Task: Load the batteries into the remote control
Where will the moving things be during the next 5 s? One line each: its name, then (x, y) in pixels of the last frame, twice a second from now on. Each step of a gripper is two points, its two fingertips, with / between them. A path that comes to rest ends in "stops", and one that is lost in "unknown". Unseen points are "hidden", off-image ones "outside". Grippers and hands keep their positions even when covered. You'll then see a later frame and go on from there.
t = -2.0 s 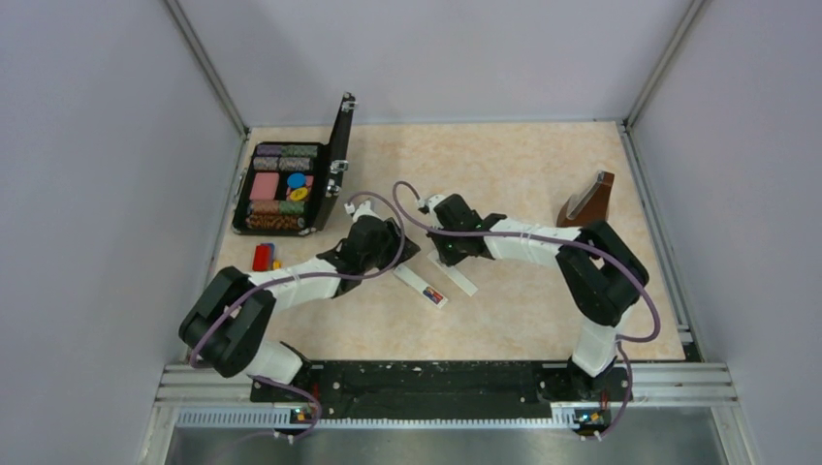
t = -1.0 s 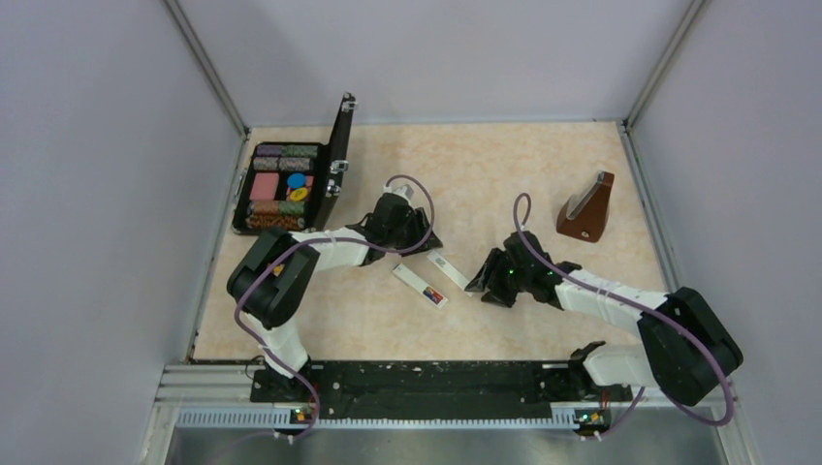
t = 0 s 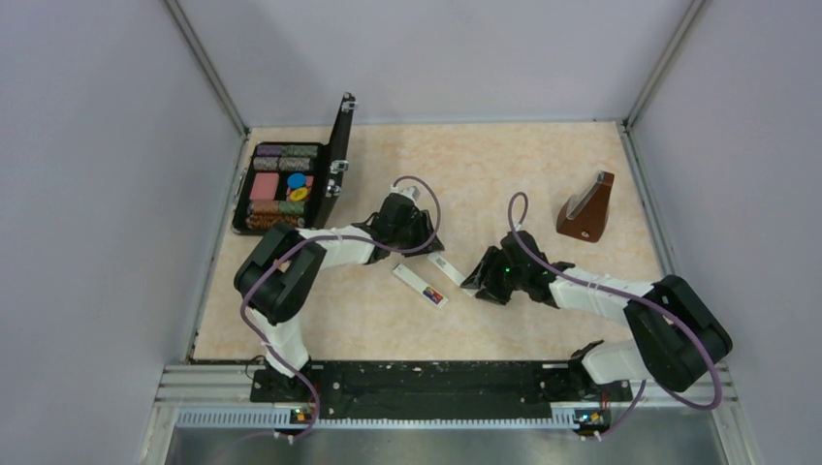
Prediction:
white battery cover: (452, 274) (452, 274) (450, 272) (444, 276) (435, 281) (430, 292) stops
robot's left gripper: (431, 251)/(443, 248) (432, 252)/(442, 249) (432, 246)/(441, 244) (422, 250)/(432, 248) (412, 256)/(422, 254) (405, 273)/(416, 270) (402, 276)/(414, 273) (399, 275)/(412, 273) stops
robot's right gripper: (462, 285)/(475, 294) (463, 289)/(474, 296) (463, 287)/(474, 294) (457, 288)/(469, 295) (444, 299)/(457, 304) (445, 306)/(457, 312) (444, 305)/(456, 311) (441, 300)/(455, 307) stops

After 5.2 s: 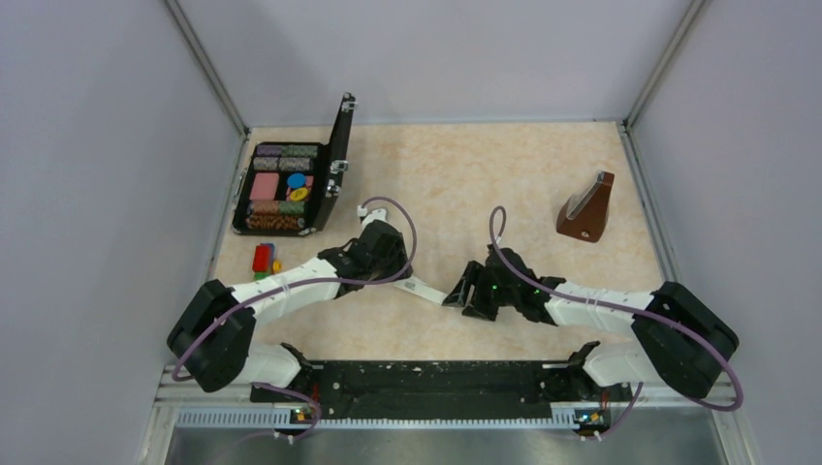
white battery cover: (424, 290) (422, 290) (421, 289) (422, 284) (432, 297) (445, 310) (456, 295) (440, 288) (422, 280) stops
robot's left gripper: (393, 272)/(411, 269) (389, 265)/(407, 261) (385, 263)/(404, 258) (382, 262)/(401, 256) (369, 259)/(387, 253) (384, 259)/(386, 258) (385, 270)/(387, 269) (369, 269)/(377, 266) (365, 282)/(380, 275) (373, 285)/(388, 277) (373, 288)/(388, 280)
robot's right gripper: (444, 301)/(461, 310) (443, 298)/(456, 306) (443, 300)/(448, 303) (443, 294)/(444, 294) (441, 290)/(441, 290) (469, 312)/(469, 312) (476, 296)/(477, 296) (457, 289)/(458, 289) (446, 274)/(446, 274) (447, 278)/(448, 278) (445, 270)/(445, 270)

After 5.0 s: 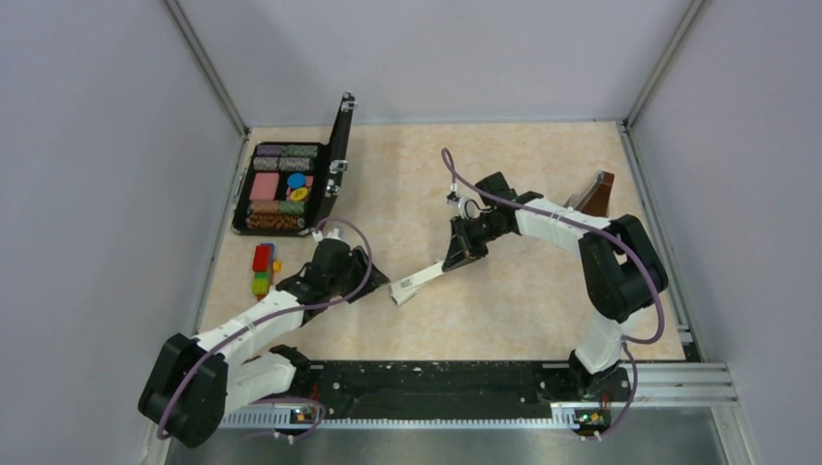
white battery cover: (421, 276) (427, 254) (446, 237) (466, 252) (457, 254) (438, 265) (423, 286) stops
robot's left gripper: (373, 288)/(387, 279) (375, 287)/(389, 279) (411, 306)/(415, 306) (424, 314)/(428, 315) (407, 306)/(411, 306) (363, 287)/(375, 280) (371, 300)/(387, 288) (377, 300)/(392, 288) stops
robot's right gripper: (444, 269)/(445, 269) (438, 254)/(439, 254) (462, 240)/(462, 240) (476, 256)/(477, 256) (481, 262)/(482, 262) (451, 271)/(452, 271) (446, 285)/(446, 285) stops

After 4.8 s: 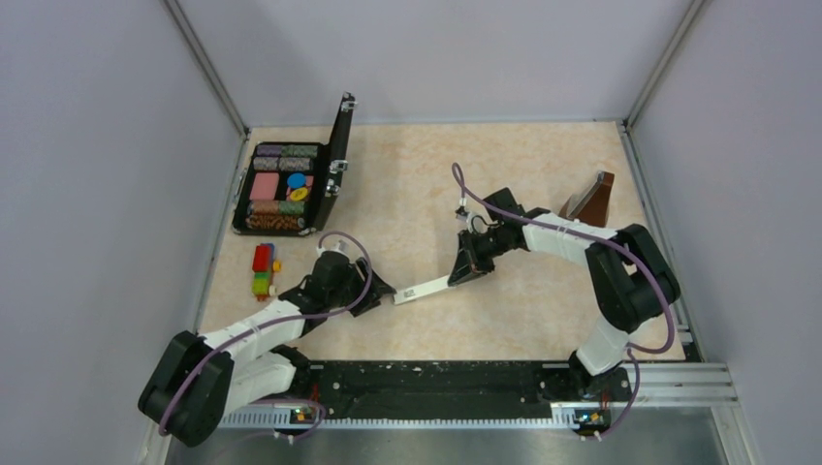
white remote control: (425, 290) (426, 290) (427, 290) (428, 290) (429, 289) (430, 288) (431, 287) (432, 284) (435, 281) (440, 278) (441, 277)
white battery cover: (425, 289) (426, 287) (427, 288) (428, 288) (429, 286) (430, 286) (431, 286) (432, 283) (435, 280) (440, 276) (441, 276)
robot's left gripper: (379, 302)/(394, 291) (383, 300)/(398, 290) (384, 299)/(399, 289) (386, 298)/(401, 289) (385, 299)/(402, 291) (388, 298)/(406, 291) (399, 297)/(414, 290) (395, 296)/(411, 291) (400, 295)/(413, 290) (401, 296)/(412, 292) (392, 300)/(410, 294)
robot's right gripper: (450, 283)/(450, 283) (451, 280)/(451, 280) (453, 281)/(453, 281) (455, 281)/(456, 281) (457, 281)/(457, 281) (458, 280)/(459, 280) (459, 280)/(460, 280) (458, 274)/(459, 274) (461, 274)/(463, 274) (469, 272)/(477, 272) (469, 272)/(477, 273)

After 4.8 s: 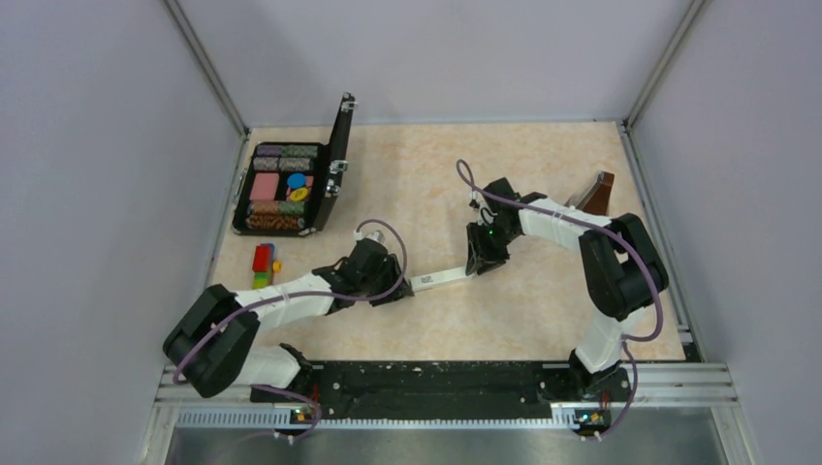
white remote control: (441, 277) (441, 277) (441, 277) (441, 277) (441, 277) (442, 276) (439, 273) (435, 272) (432, 272) (431, 267) (425, 251)
white battery cover: (441, 276) (441, 276) (441, 276) (441, 276) (441, 276) (442, 274) (439, 273) (435, 272) (432, 272) (431, 267) (425, 251)
robot's left gripper: (397, 297)/(411, 293) (397, 295)/(416, 287) (407, 290)/(417, 284) (410, 289)/(418, 285) (413, 289)/(418, 285) (414, 289)/(420, 286) (425, 298)/(430, 296) (404, 286)/(411, 283) (391, 262)/(405, 256) (357, 260)/(382, 245) (359, 266)/(384, 252)
robot's right gripper: (469, 272)/(477, 272) (468, 272)/(477, 273) (468, 272)/(476, 273) (469, 273)/(472, 273) (466, 274)/(471, 273) (465, 273)/(470, 273) (456, 251)/(462, 251) (458, 274)/(464, 274) (446, 281)/(467, 278) (444, 292)/(460, 281) (437, 286)/(444, 284)

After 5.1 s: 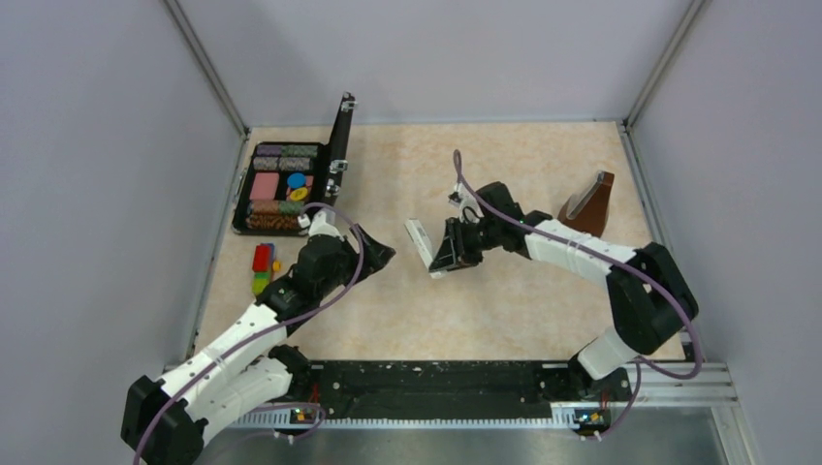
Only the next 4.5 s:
white remote control: (423, 247) (408, 237) (400, 245) (392, 253) (404, 249) (415, 244) (424, 240) stops
white battery cover: (423, 247) (408, 237) (400, 245) (392, 253) (404, 249) (415, 244) (424, 240) stops
robot's left gripper: (369, 264)/(392, 251) (401, 227)/(412, 215) (418, 211)/(418, 207) (385, 252)/(393, 247) (393, 265)/(402, 260) (416, 239)/(420, 233) (429, 236)/(430, 230) stops
robot's right gripper: (431, 271)/(437, 271) (419, 245)/(421, 249) (421, 243)/(422, 247) (437, 263)/(457, 270) (441, 290)/(456, 285) (439, 288)/(455, 269) (439, 293)/(448, 258) (430, 285)/(437, 247) stops

